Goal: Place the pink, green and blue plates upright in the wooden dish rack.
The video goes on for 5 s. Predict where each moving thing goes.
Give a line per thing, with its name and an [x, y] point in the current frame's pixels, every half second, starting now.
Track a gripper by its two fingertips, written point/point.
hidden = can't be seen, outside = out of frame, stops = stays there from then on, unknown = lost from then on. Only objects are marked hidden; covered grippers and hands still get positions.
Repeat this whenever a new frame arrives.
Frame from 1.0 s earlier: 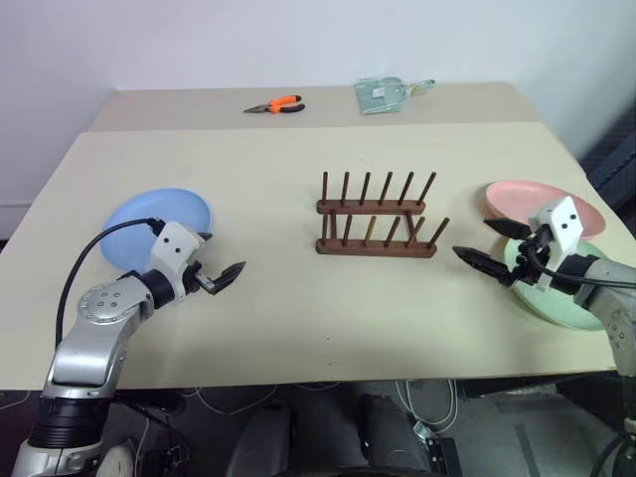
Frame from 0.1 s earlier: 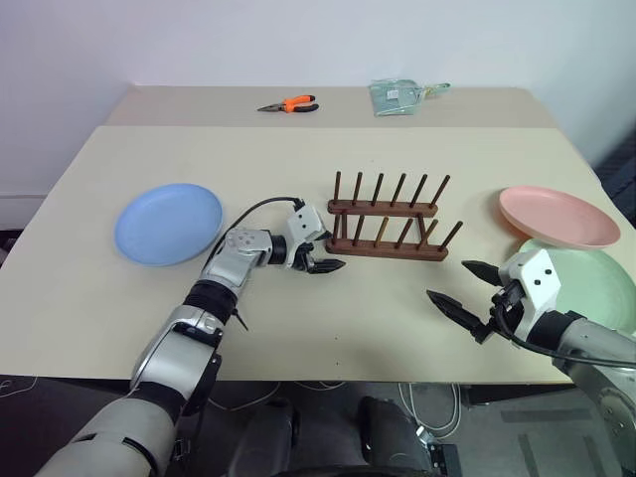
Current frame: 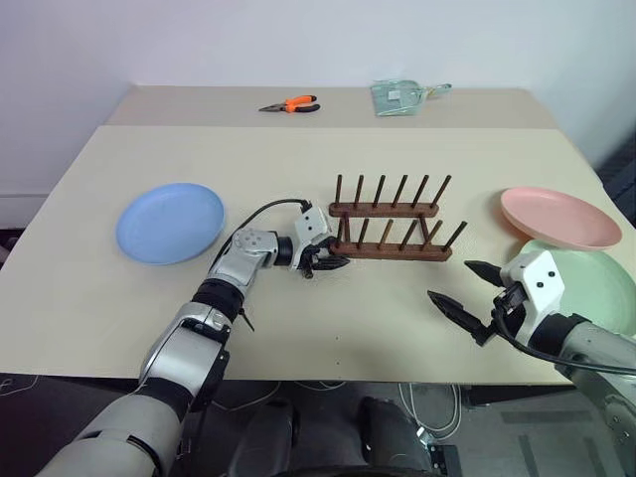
wooden dish rack: [390, 223] [385, 225] [381, 228] [375, 221] [373, 215] [373, 212] [377, 212] [374, 211] stops
pink plate: [561, 218] [557, 216] [553, 215] [549, 214] [549, 211] [535, 195] [473, 119] [443, 136] [430, 160] [429, 175] [432, 176]
green plate: [581, 288] [577, 286] [574, 285] [569, 283] [570, 282] [570, 282] [575, 284] [572, 281] [566, 275] [568, 273] [562, 55]
blue plate: [170, 224] [168, 225] [166, 226] [163, 228] [162, 228] [161, 228] [165, 225] [162, 227] stops
left gripper: [336, 240]/[350, 260] [339, 250]/[350, 266] [342, 260]/[350, 272] [344, 258]/[349, 265] [356, 260]/[359, 268] [364, 264]/[367, 273] [342, 265]/[345, 274] [340, 267]/[344, 276] [348, 272]/[351, 281] [351, 276]/[354, 285] [329, 266]/[333, 274]
right gripper: [427, 291]/[464, 262] [424, 283]/[450, 263] [421, 275]/[436, 264] [420, 256]/[427, 252] [502, 235]/[507, 228] [538, 218]/[542, 209] [471, 147]/[477, 143] [459, 181]/[471, 175] [482, 243]/[502, 232] [513, 277]/[521, 270] [549, 47]/[562, 45]

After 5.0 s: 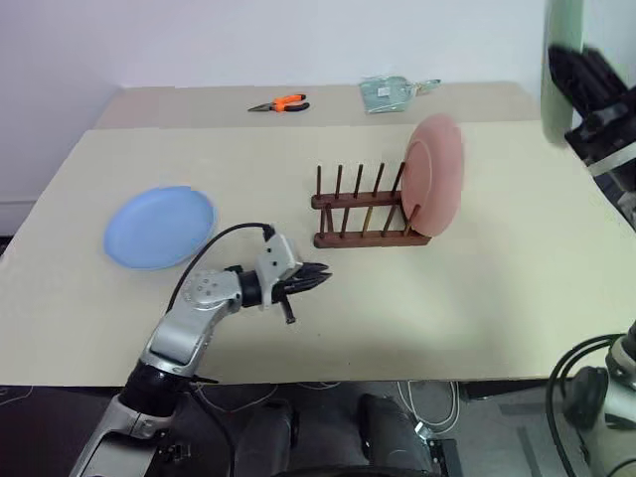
green plate: [562, 55] [373, 119] [380, 150] [375, 175] [392, 177] [393, 177] [378, 174] stops
blue plate: [159, 228] [163, 226] [157, 228] [149, 232] [169, 216] [190, 180] [304, 139] [289, 96] [312, 115] [327, 152] [327, 176]
left gripper: [329, 266]/[333, 274] [298, 266]/[302, 273] [274, 254]/[286, 259] [149, 175]/[201, 175] [119, 236]/[128, 225] [155, 204]/[164, 200] [241, 123]/[245, 117] [63, 82]/[91, 61] [246, 239]/[271, 254] [267, 246]/[289, 265] [275, 247]/[298, 267]
right gripper: [549, 47]/[562, 45] [375, 93]/[383, 91] [378, 116]/[395, 107] [375, 102]/[429, 51] [295, 211]/[319, 150] [294, 219]/[314, 155] [301, 215]/[297, 179] [273, 153]/[291, 144] [299, 97]/[307, 96] [316, 108]/[330, 108] [320, 76]/[352, 77]

